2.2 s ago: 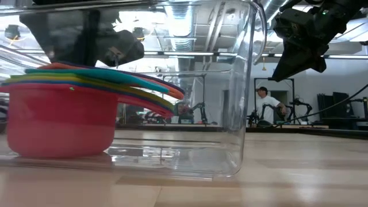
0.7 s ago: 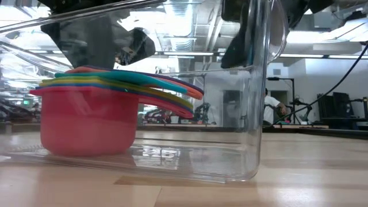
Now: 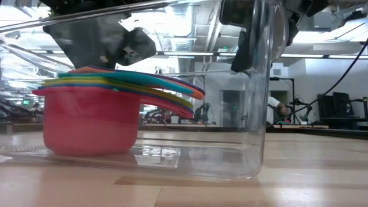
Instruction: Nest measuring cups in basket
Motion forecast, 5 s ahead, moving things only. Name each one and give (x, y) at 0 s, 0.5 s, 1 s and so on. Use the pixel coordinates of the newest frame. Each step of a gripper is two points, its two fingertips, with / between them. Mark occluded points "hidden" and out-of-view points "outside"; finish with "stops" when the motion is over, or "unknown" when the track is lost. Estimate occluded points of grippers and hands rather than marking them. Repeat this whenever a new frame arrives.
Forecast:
clear plastic basket: (135, 91) (141, 92) (146, 92) (153, 93) (156, 94) stops
red measuring cup: (95, 119) (100, 119) (102, 119) (104, 119) stops
blue measuring cup: (98, 108) (102, 108) (104, 108) (106, 108) stops
yellow measuring cup: (100, 102) (103, 102) (105, 102) (107, 102) stops
green measuring cup: (102, 97) (105, 96) (106, 96) (108, 97) stops
teal measuring cup: (108, 87) (113, 87) (116, 88) (118, 89) stops
robot's left gripper: (102, 95)/(102, 95) (99, 94)/(99, 94) (100, 94)/(100, 94) (101, 94)/(101, 94) (106, 90)/(106, 90) (108, 69)/(108, 69) (87, 58)/(87, 58) (34, 40)/(34, 40) (19, 24)/(19, 24) (93, 38)/(93, 38) (111, 58)/(111, 58)
robot's right gripper: (235, 80)/(235, 80) (226, 91)/(226, 91) (219, 94)/(219, 95) (214, 84)/(214, 84) (209, 49)/(209, 51) (218, 53)/(218, 53) (198, 47)/(198, 47) (148, 52)/(148, 52) (143, 55)/(143, 55) (145, 62)/(145, 63) (142, 88)/(142, 88)

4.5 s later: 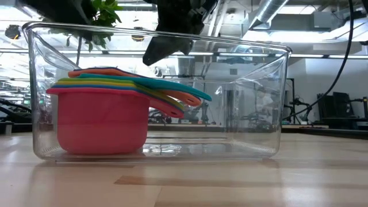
clear plastic basket: (156, 94) (156, 94) (154, 93) (152, 93) (150, 93) (145, 92) (141, 92) (142, 94) (144, 95) stops
red measuring cup: (105, 120) (105, 120) (103, 120) (104, 118) (103, 117) (98, 118) (94, 118) (98, 119) (101, 120) stops
blue measuring cup: (108, 109) (108, 109) (106, 109) (107, 108) (106, 107) (102, 108) (97, 109) (101, 110) (105, 110) stops
yellow measuring cup: (108, 103) (108, 103) (106, 103) (108, 102) (108, 102) (104, 102) (99, 103) (103, 104) (107, 104) stops
green measuring cup: (109, 97) (109, 97) (108, 97) (110, 96) (110, 96) (105, 97) (101, 97) (105, 98) (108, 99) stops
teal measuring cup: (120, 89) (120, 89) (118, 89) (118, 89) (116, 89) (109, 90) (103, 90) (107, 92) (111, 93) stops
orange measuring cup: (114, 83) (114, 83) (112, 83) (114, 83) (114, 83) (110, 84) (105, 84) (110, 86) (114, 88) stops
robot's left gripper: (93, 38)/(93, 38) (111, 58)/(111, 58) (106, 78)/(106, 78) (117, 79)/(117, 79) (125, 78)/(125, 78) (130, 79)/(130, 79) (139, 77)/(139, 77) (133, 79)/(133, 79) (132, 78)/(132, 78) (106, 48)/(106, 48) outside
robot's right gripper: (145, 62)/(145, 63) (142, 88)/(142, 88) (142, 96)/(143, 96) (157, 106)/(157, 106) (166, 113)/(165, 113) (168, 109)/(168, 109) (163, 104)/(163, 104) (183, 121)/(183, 121) (184, 118)/(184, 118) (202, 29)/(202, 30) outside

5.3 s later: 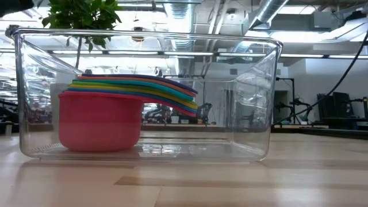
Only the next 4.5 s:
robot's left gripper: (15, 6)/(15, 6) outside outside (84, 14)/(84, 14) (94, 52)/(94, 52) (98, 67)/(98, 67) stops
robot's right gripper: outside outside outside/(289, 2) (286, 37)/(284, 39) (284, 58)/(283, 60) stops

